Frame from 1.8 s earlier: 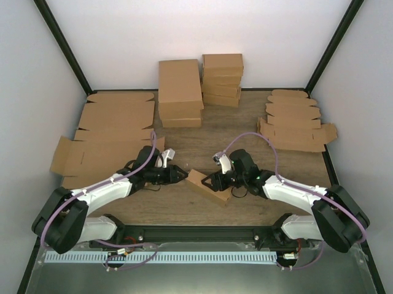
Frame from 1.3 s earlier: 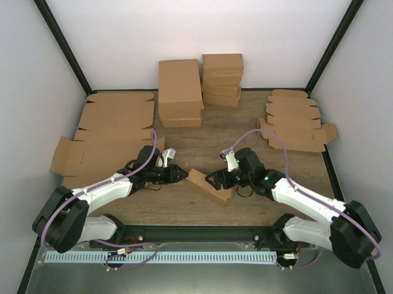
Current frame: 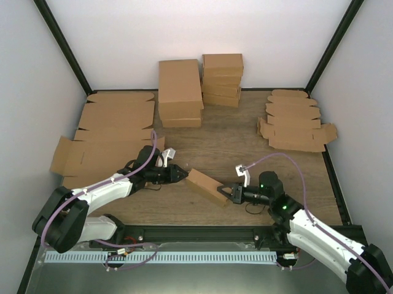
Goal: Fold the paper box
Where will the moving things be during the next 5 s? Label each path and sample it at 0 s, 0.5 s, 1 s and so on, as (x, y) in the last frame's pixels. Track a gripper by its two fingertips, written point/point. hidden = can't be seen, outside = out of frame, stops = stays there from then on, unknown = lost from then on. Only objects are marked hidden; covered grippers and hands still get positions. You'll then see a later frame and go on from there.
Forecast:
robot's left gripper: (183, 175)/(187, 174) (183, 175)/(187, 174) (183, 175)/(187, 174) (180, 175)/(186, 174) (174, 166)/(186, 165) (171, 162)/(188, 159) (173, 165)/(190, 161) (163, 156)/(182, 154) (156, 156)/(176, 154) (155, 157)/(175, 154) (151, 156)/(171, 154)
robot's right gripper: (218, 189)/(218, 189) (219, 191)/(219, 191) (218, 192)/(218, 192) (218, 185)/(219, 185) (216, 180)/(231, 180) (223, 177)/(242, 187) (222, 176)/(241, 185) (201, 182)/(220, 175) (198, 187)/(213, 176) (197, 190)/(209, 179) (193, 179)/(203, 166)

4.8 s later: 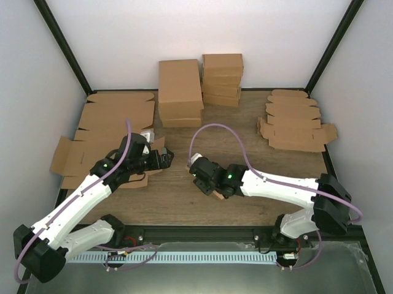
small brown cardboard box: (207, 183) (196, 184) (191, 194) (191, 194) (191, 194) (188, 189) (187, 181) (187, 181) (188, 179) (192, 172) (213, 140)
robot's left gripper: (153, 157)/(173, 155) (148, 158)/(168, 154) (163, 178)/(179, 174) (165, 183)/(172, 181) (166, 183)/(170, 182) (166, 180)/(166, 180) (165, 182)/(165, 182) (165, 183)/(165, 183) (165, 183)/(165, 183) (163, 178)/(166, 178) (160, 167)/(164, 166)
robot's right gripper: (198, 180)/(208, 170) (189, 199)/(200, 177) (197, 190)/(216, 182) (209, 207)/(225, 212) (208, 204)/(221, 212) (207, 204)/(219, 212) (205, 192)/(215, 201) (192, 181)/(205, 189) (194, 185)/(204, 190) (197, 182)/(206, 186) (224, 147)/(230, 151)

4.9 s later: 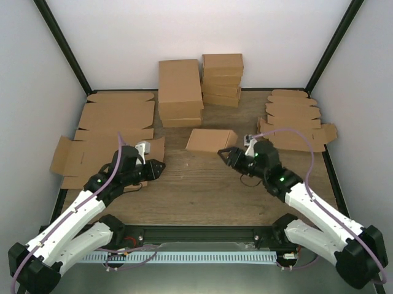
small brown cardboard box: (211, 142) (226, 132) (228, 117) (226, 113) (223, 109) (223, 108) (224, 109) (224, 110) (223, 110) stops
robot's right gripper: (219, 152)/(226, 157) (235, 141)/(242, 145) (238, 124)/(244, 128) (235, 120)/(241, 124) (234, 115)/(239, 118) (233, 112)/(238, 116) (233, 113)/(244, 120) (229, 113)/(244, 116) (228, 110)/(243, 111) (225, 108)/(240, 108) (224, 104)/(239, 104)

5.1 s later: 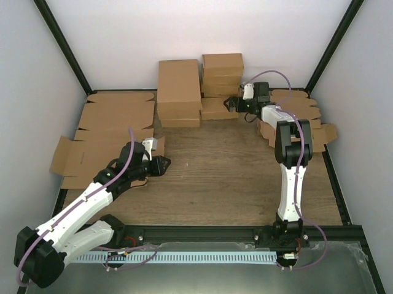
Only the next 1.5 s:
robot's left gripper: (165, 161)/(170, 161) (157, 153)/(174, 155) (143, 150)/(163, 152) (127, 150)/(150, 149)
robot's right gripper: (224, 103)/(239, 103) (233, 97)/(251, 94) (237, 144)/(255, 143) (248, 145)/(267, 148)

